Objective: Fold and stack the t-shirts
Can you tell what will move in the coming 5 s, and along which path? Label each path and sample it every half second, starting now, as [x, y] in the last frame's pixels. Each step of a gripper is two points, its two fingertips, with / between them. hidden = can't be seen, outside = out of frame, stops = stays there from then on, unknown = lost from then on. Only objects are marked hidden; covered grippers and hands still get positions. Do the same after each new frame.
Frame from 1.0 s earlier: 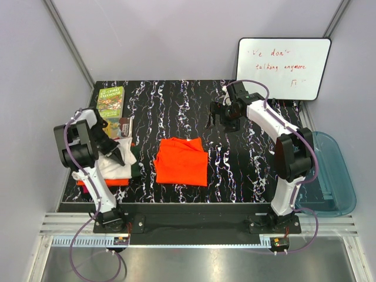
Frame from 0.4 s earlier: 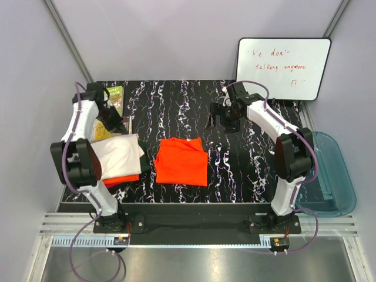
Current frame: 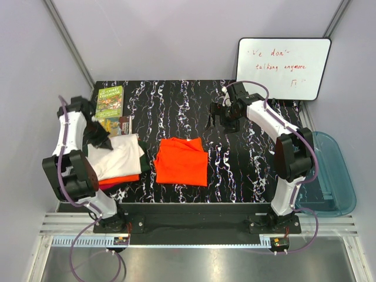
folded orange t-shirt: [182, 162] [182, 162] [182, 162] [182, 162] [185, 161] [192, 159] [194, 160] [189, 157] [179, 154] [148, 140] [127, 151]
robot's left gripper: [112, 148]/[112, 148] [121, 169]/[121, 169] [122, 141]/[126, 137] [146, 147]/[162, 141] [158, 146]/[175, 143] [157, 157]/[175, 155] [171, 164]/[184, 162] [182, 159]/[183, 159] [164, 150]/[165, 150] [140, 135]/[141, 134] [111, 154]/[112, 153]
robot's right gripper: [207, 130]/[223, 133] [207, 131]/[223, 134] [202, 137]/[202, 137] [193, 162]/[193, 162] [200, 164]/[200, 164] [207, 163]/[207, 163] [207, 162]/[207, 162] [202, 162]/[213, 161] [197, 147]/[215, 144] [198, 152]/[215, 149] [199, 156]/[216, 153]

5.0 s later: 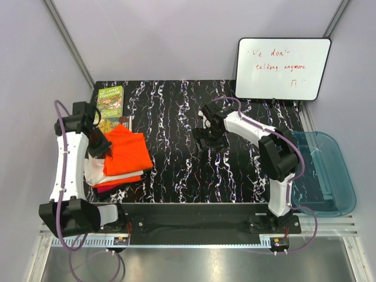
folded orange t-shirt: [126, 152] [122, 162] [118, 158] [115, 155] [114, 155] [114, 155] [113, 155] [99, 160] [82, 168] [77, 170] [76, 170]
stack of folded t-shirts: [116, 162] [116, 162] [116, 162] [116, 162] [116, 162] [116, 162] [116, 162] [103, 167] [87, 175] [82, 178] [82, 178]
robot's left gripper: [109, 156]/[110, 155] [102, 172]/[103, 171] [96, 161]/[97, 160] [84, 165]/[102, 150] [124, 133]/[124, 133] [158, 140]/[158, 140] [152, 164]/[152, 164] [138, 174]/[138, 174] [120, 179]/[120, 179] [109, 173]/[128, 167] [138, 145]/[158, 145]
robot's right gripper: [199, 156]/[216, 153] [198, 156]/[214, 153] [197, 157]/[214, 154] [197, 158]/[214, 155] [197, 159]/[214, 156] [198, 158]/[215, 156] [200, 158]/[217, 155] [201, 158]/[218, 155] [201, 158]/[218, 155] [201, 158]/[218, 155] [208, 148]/[225, 147]

